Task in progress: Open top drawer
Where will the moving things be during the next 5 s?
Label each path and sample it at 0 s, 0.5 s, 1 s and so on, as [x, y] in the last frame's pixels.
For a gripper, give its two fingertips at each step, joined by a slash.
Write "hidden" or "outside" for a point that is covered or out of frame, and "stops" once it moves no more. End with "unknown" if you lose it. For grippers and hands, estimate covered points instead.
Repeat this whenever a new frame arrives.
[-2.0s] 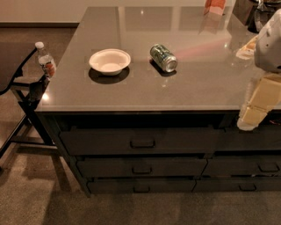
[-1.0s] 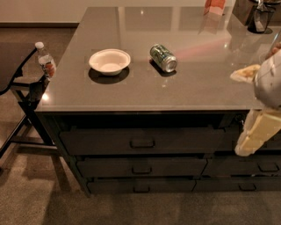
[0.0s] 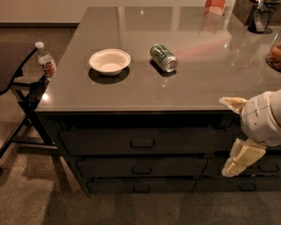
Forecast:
robot gripper: [220, 101]/[225, 174] [212, 108]/[214, 176] [205, 115]/[204, 178] [199, 120]/[196, 179] [196, 120]/[195, 179] [190, 119]/[188, 175] [184, 118]/[182, 171] [182, 117]/[180, 169] [180, 116]/[177, 166] [179, 116]/[176, 165] [180, 116]/[175, 165]

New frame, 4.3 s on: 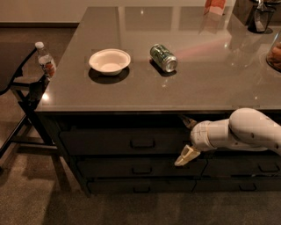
dark gray drawer: [142, 141] [142, 141] [142, 141] [142, 141] [142, 141] [142, 142] [142, 143] stops
robot gripper: [179, 116]/[176, 165] [180, 116]/[175, 165] [181, 117]/[174, 165] [181, 118]/[173, 162] [178, 122]/[172, 155] [176, 125]/[171, 148] [175, 129]/[171, 147] [175, 131]/[172, 149] [175, 133]/[172, 151] [175, 132]/[172, 151] [175, 129]/[171, 150]

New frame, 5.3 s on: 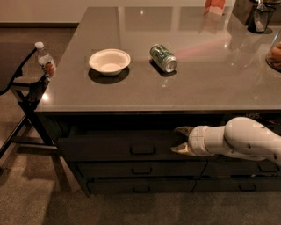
dark gray drawer: [142, 145] [142, 147] [142, 149] [142, 151] [143, 152] [143, 151] [143, 149] [143, 149] [143, 151] [142, 153] [142, 154]
robot gripper: [174, 130]/[171, 149] [175, 135]/[172, 153] [176, 140]/[173, 158] [177, 144]/[175, 162] [177, 144]/[175, 163] [178, 142]/[175, 162] [178, 137]/[174, 159] [178, 140]/[175, 158] [178, 143]/[175, 161] [178, 147]/[176, 165] [178, 148]/[176, 167]

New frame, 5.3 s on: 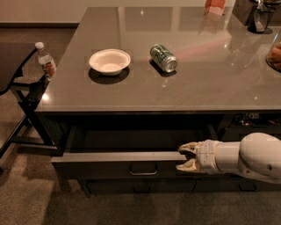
dark gray drawer: [142, 154] [142, 154] [142, 154] [142, 154] [142, 156] [142, 158] [143, 159] [143, 159] [143, 160] [143, 162] [143, 164]
robot gripper: [178, 149]/[176, 167] [178, 149]/[176, 167] [178, 147]/[175, 172] [178, 147]/[174, 178] [177, 152]/[175, 178] [177, 157]/[175, 177] [177, 158]/[176, 176] [177, 158]/[176, 177] [177, 160]/[176, 178] [177, 164]/[176, 183] [178, 168]/[176, 188]

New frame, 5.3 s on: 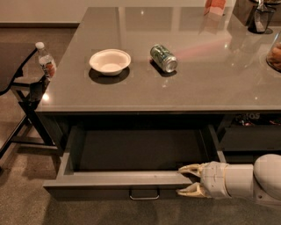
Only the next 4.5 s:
dark gray drawer: [143, 166] [143, 167] [143, 167] [143, 167] [143, 168] [143, 171] [142, 174] stops
robot gripper: [178, 171]/[176, 192] [179, 173]/[177, 194] [179, 174]/[177, 194] [179, 173]/[177, 194] [179, 174]/[178, 196] [180, 179]/[179, 200] [180, 186]/[179, 208] [182, 190]/[180, 213] [182, 189]/[180, 213] [182, 187]/[180, 211]

